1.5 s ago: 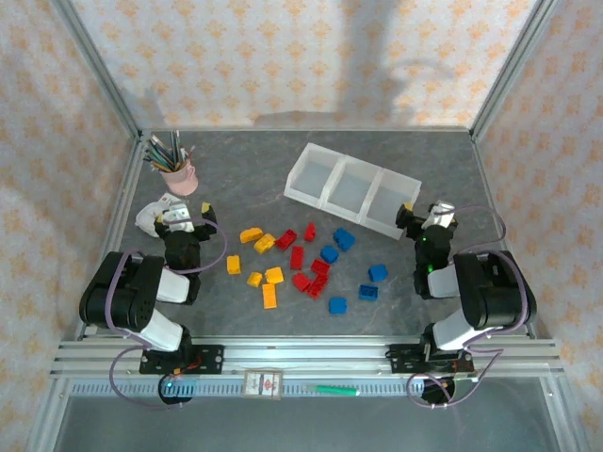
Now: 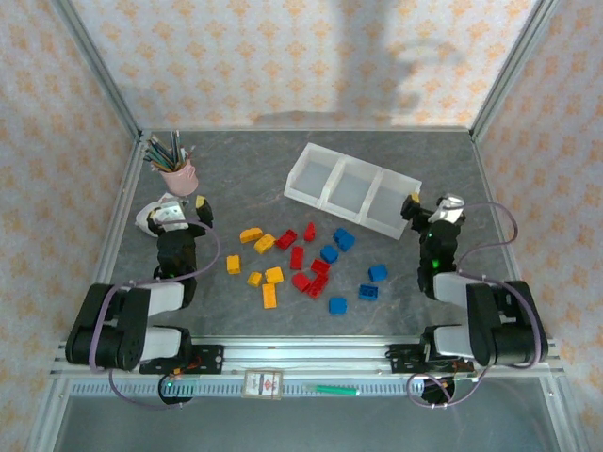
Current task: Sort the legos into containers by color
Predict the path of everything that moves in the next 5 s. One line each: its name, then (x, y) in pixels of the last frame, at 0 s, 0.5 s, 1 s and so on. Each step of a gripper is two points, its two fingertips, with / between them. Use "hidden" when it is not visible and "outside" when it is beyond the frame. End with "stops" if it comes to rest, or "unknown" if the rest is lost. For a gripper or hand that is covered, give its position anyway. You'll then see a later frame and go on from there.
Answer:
robot's left gripper: (162, 206)/(197, 198) (161, 205)/(190, 189) (199, 214)/(224, 204) (243, 233)/(269, 230) (251, 233)/(278, 229) stops
robot's right gripper: (417, 195)/(449, 206) (425, 180)/(449, 200) (390, 201)/(417, 218) (343, 233)/(374, 242) (337, 235)/(364, 244) (338, 236)/(361, 242) (353, 242)/(376, 248) (346, 247)/(369, 251) (347, 241)/(371, 245) (351, 241)/(369, 243) (352, 239)/(363, 240)

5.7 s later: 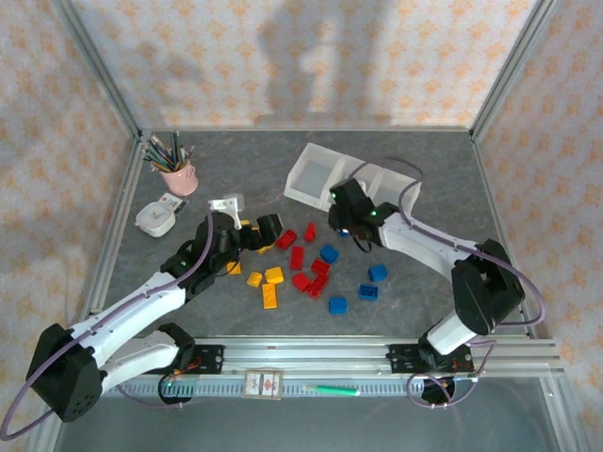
small blue lego brick: (344, 230) (344, 230) (344, 230) (344, 230) hidden hidden hidden hidden hidden (313, 180) (313, 181)
robot's left gripper: (248, 222)/(276, 217) (239, 209)/(268, 201) (237, 207)/(266, 199) (251, 212)/(279, 207) (253, 228)/(280, 222) (253, 226)/(279, 220) (253, 226)/(279, 220) (253, 226)/(279, 220) (246, 217)/(273, 211) (232, 204)/(261, 195) (235, 203)/(263, 194)
robot's right gripper: (337, 216)/(347, 216) (307, 170)/(316, 171) (309, 165)/(328, 166) (324, 205)/(350, 209) (328, 227)/(357, 237) (331, 221)/(352, 231) (337, 221)/(352, 229) (340, 223)/(348, 226) (322, 201)/(331, 203) (314, 164)/(322, 166) (305, 154)/(323, 157)

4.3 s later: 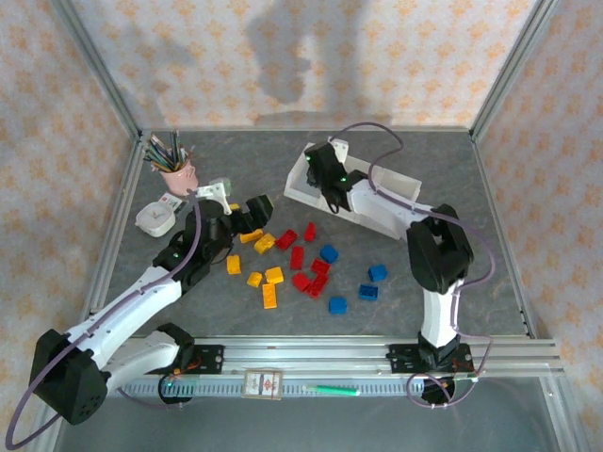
robot's left gripper: (237, 205)/(266, 198) (234, 203)/(262, 195) (236, 203)/(264, 195) (251, 220)/(277, 216) (253, 233)/(278, 227) (254, 232)/(279, 225) (254, 232)/(279, 225) (254, 231)/(279, 225) (255, 224)/(280, 218) (246, 206)/(273, 198) (241, 203)/(267, 194)
robot's right gripper: (318, 170)/(327, 172) (308, 155)/(323, 158) (304, 164)/(327, 167) (314, 221)/(342, 220) (313, 247)/(341, 246) (321, 248)/(343, 248) (325, 248)/(343, 248) (331, 249)/(340, 248) (321, 224)/(331, 223) (308, 168)/(317, 168) (309, 152)/(325, 154)

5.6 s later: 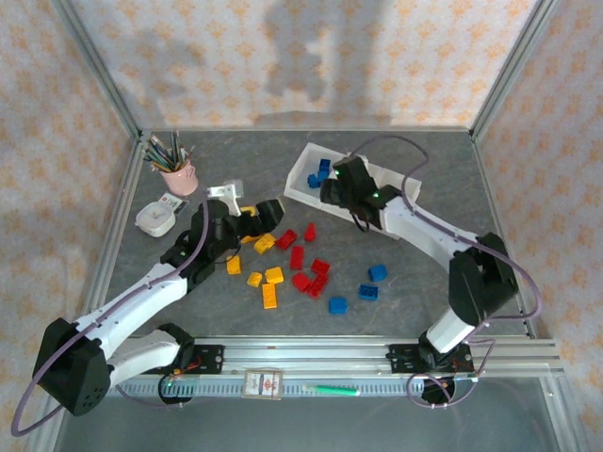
blue lego brick: (378, 272) (378, 272) (378, 272) hidden hidden hidden hidden (312, 174) stops
robot's left gripper: (254, 208)/(279, 203) (270, 231)/(295, 227) (277, 234)/(302, 231) (279, 235)/(304, 232) (279, 232)/(304, 229) (265, 221)/(293, 219) (240, 209)/(268, 203) (246, 207)/(274, 201) (257, 210)/(284, 207) (276, 238)/(302, 237) (280, 240)/(306, 239)
robot's right gripper: (329, 189)/(353, 192) (361, 235)/(390, 243) (367, 258)/(395, 268) (362, 265)/(382, 270) (360, 260)/(374, 263) (325, 204)/(338, 206) (316, 163)/(329, 165) (312, 157)/(331, 159) (333, 179)/(356, 182) (357, 240)/(386, 246) (356, 276)/(385, 282)

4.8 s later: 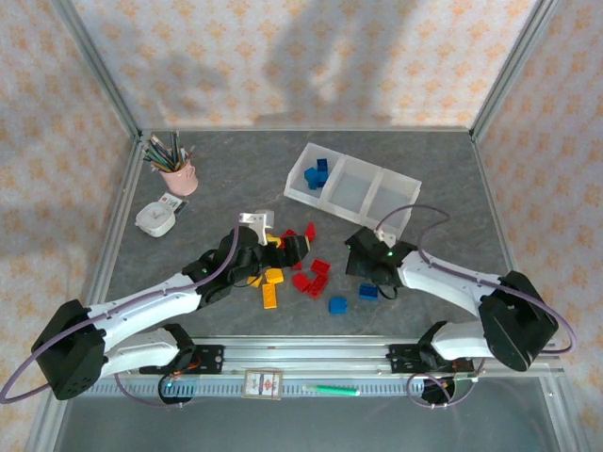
blue lego brick: (368, 292) (368, 292) hidden hidden hidden hidden (319, 172) stops
robot's left gripper: (280, 240)/(306, 239) (279, 239)/(306, 239) (278, 238)/(305, 237) (270, 229)/(296, 228) (244, 216)/(273, 212) (233, 213)/(262, 205) (235, 210)/(264, 202) (248, 215)/(275, 210) (268, 240)/(294, 238) stops
robot's right gripper: (357, 265)/(388, 272) (355, 284)/(380, 288) (359, 283)/(373, 285) (339, 244)/(353, 245) (324, 181)/(338, 184) (320, 151)/(332, 154) (312, 149)/(334, 153) (330, 200)/(358, 201) (330, 257)/(360, 255) (329, 294)/(356, 292) (331, 300)/(348, 299)

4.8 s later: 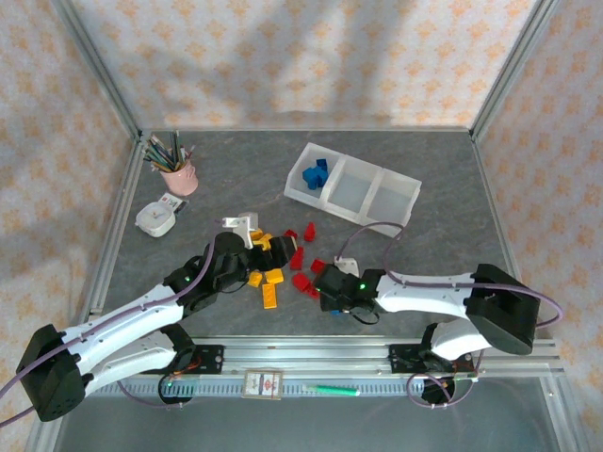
blue lego brick: (337, 305) hidden hidden hidden hidden hidden hidden hidden (320, 156) stops
robot's left gripper: (267, 242)/(293, 240) (265, 241)/(292, 239) (260, 234)/(288, 233) (232, 213)/(263, 210) (231, 211)/(261, 207) (233, 210)/(263, 206) (240, 212)/(268, 209) (241, 229)/(267, 224) (248, 233)/(273, 228) stops
robot's right gripper: (328, 299)/(350, 297) (333, 299)/(346, 298) (325, 255)/(338, 255) (313, 188)/(326, 190) (310, 155)/(321, 157) (310, 152)/(329, 155) (307, 178)/(333, 179) (306, 221)/(330, 221) (305, 228)/(322, 229) (305, 227)/(314, 228) (309, 220)/(315, 220)

